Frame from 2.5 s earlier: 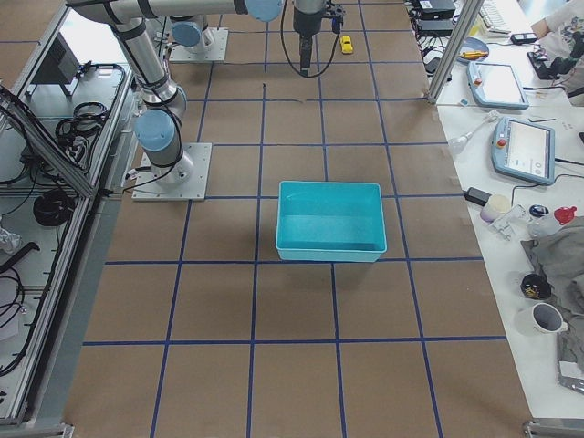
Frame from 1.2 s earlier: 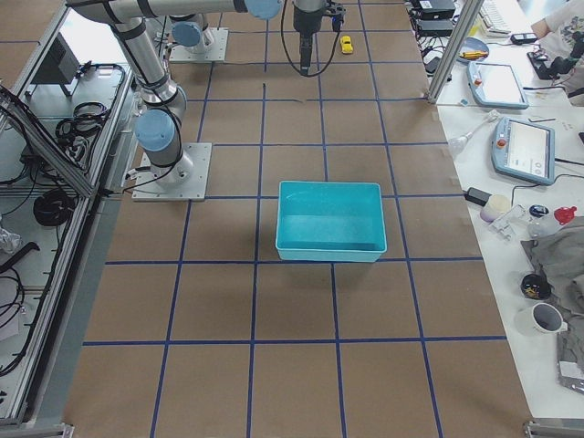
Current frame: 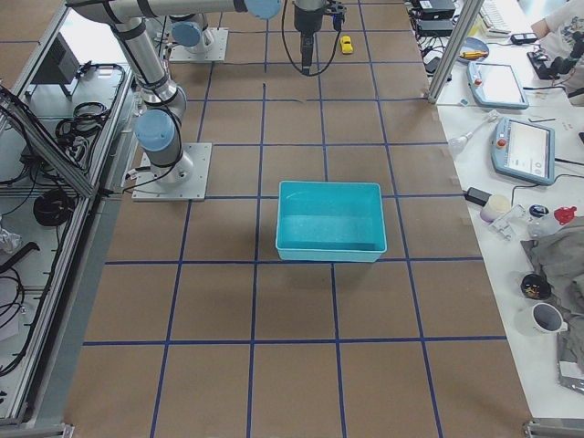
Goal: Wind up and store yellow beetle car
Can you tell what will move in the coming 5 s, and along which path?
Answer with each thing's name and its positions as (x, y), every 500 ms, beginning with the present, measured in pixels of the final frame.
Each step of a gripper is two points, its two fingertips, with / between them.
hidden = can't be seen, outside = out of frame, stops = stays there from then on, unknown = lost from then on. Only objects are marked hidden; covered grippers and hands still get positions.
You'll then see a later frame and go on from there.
robot's left gripper: outside outside outside outside/(313, 6) (333, 15)/(321, 23) (346, 28)/(329, 32) (355, 37)/(337, 36) (360, 38)/(341, 38) (357, 41)/(339, 40) (357, 43)/(339, 42) (355, 46)/(339, 45)

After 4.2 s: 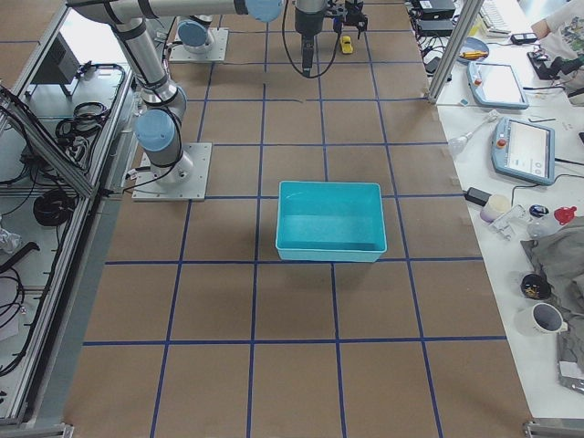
yellow beetle toy car: (347, 45) (347, 45) (347, 45) (347, 44) (347, 41) (347, 39) (347, 36) (346, 34) (345, 34) (346, 49) (348, 79)

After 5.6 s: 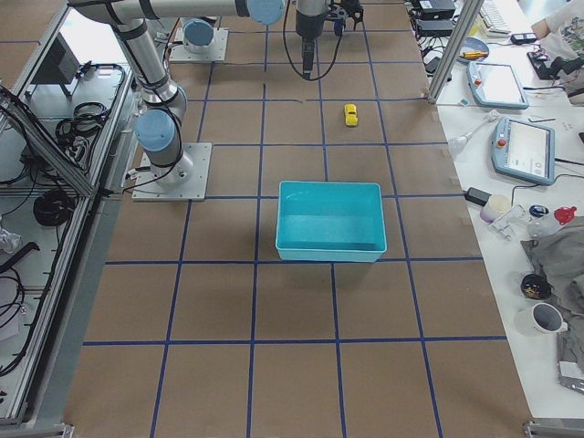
yellow beetle toy car: (350, 115) (352, 129) (353, 143) (354, 150) (354, 150) (354, 150) (354, 150) (354, 150) (354, 150) (358, 147) (361, 145)
robot's left gripper: (353, 33)/(336, 32) (354, 27)/(336, 27) outside/(330, 3) outside outside outside stops
robot's right gripper: (307, 61)/(306, 79) (307, 62)/(307, 80) (309, 66)/(309, 84) (325, 78)/(339, 94) (340, 103)/(362, 113) (347, 124)/(370, 130) (347, 136)/(369, 142) (347, 142)/(369, 148) (345, 146)/(366, 151) (349, 149)/(361, 152) (354, 146)/(365, 149)

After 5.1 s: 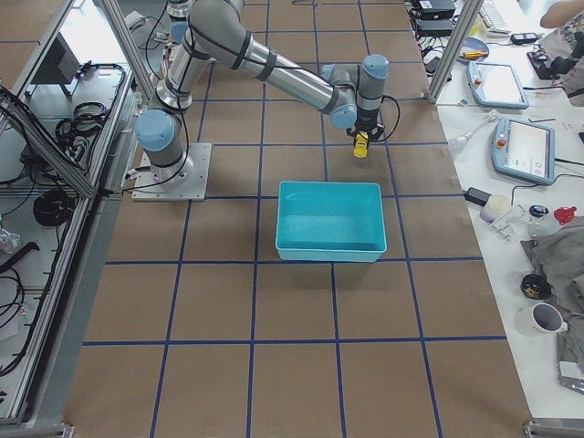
yellow beetle toy car: (361, 145) (356, 161) (350, 177) (345, 192) (323, 214) (319, 220) (316, 224) stops
robot's right gripper: (355, 145)/(367, 147) (366, 138)/(379, 139) (360, 156)/(373, 159) (338, 190)/(352, 192) (315, 213)/(328, 216) (310, 218)/(325, 221) (316, 207)/(343, 211) (313, 178)/(340, 187) (307, 129)/(325, 148) (308, 92)/(316, 112) (307, 64)/(309, 83)

